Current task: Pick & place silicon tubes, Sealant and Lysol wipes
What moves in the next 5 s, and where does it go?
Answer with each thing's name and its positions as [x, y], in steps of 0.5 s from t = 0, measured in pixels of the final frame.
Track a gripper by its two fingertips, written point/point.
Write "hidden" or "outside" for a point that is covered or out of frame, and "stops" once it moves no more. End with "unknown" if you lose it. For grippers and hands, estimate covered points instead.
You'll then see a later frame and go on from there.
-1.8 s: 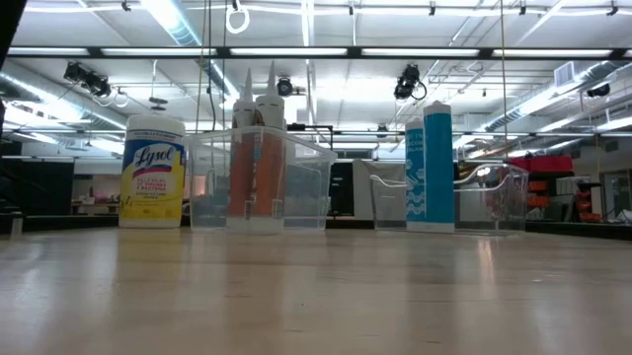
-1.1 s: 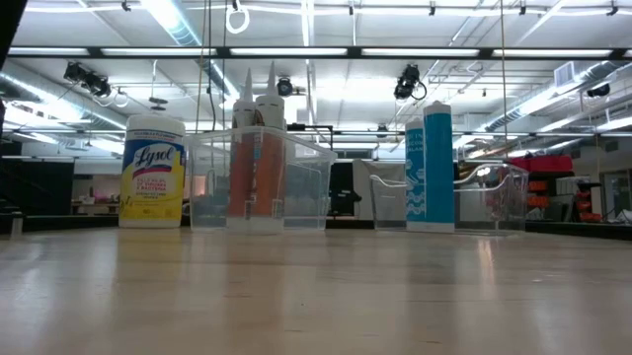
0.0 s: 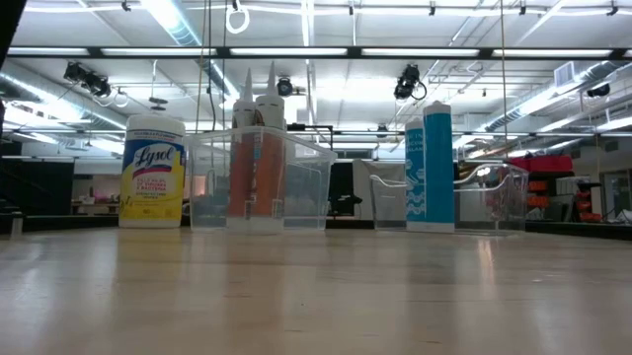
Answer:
blue silicone tube: hidden hidden hidden hidden [503, 36] [494, 82] [490, 106] [486, 130] [483, 145] [482, 155] [480, 166]
robot's right gripper: outside outside outside outside [489, 4]/[502, 19] [466, 62]/[482, 67] [464, 96]/[482, 100] [462, 111]/[478, 114] [461, 125]/[477, 128] [459, 130]/[475, 133] [461, 139]/[478, 142]

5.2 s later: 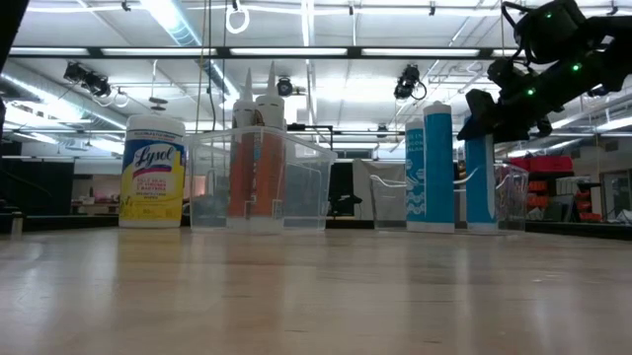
robot's left gripper: outside outside outside outside outside [441, 5]/[441, 4] [350, 6]/[350, 6] outside outside [162, 0]/outside [162, 34]/[161, 33]
robot's right gripper: [457, 138]/[478, 143] [453, 133]/[474, 140] [451, 107]/[472, 113] [461, 45]/[476, 58] [505, 36]/[505, 38] [487, 14]/[487, 14] [450, 10]/[450, 10] [431, 44]/[432, 47] [418, 67]/[419, 70] stops

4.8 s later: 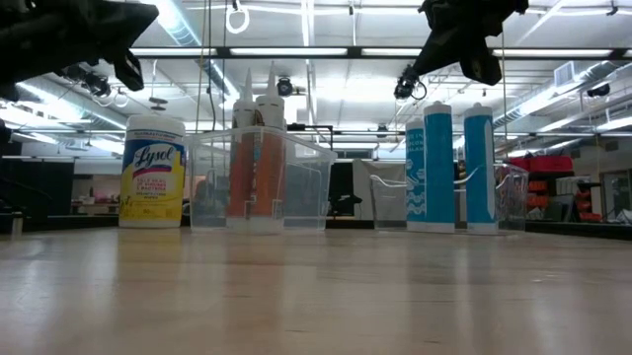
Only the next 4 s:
robot's left gripper: [156, 9]/[156, 8] [163, 74]/[162, 73] [163, 90]/[163, 90] [163, 83]/[163, 83] stops
robot's right gripper: [416, 71]/[417, 74] [422, 77]/[423, 80] [425, 79]/[426, 82] [434, 47]/[434, 48] outside outside outside [513, 73]/[513, 73] [506, 80]/[506, 80]

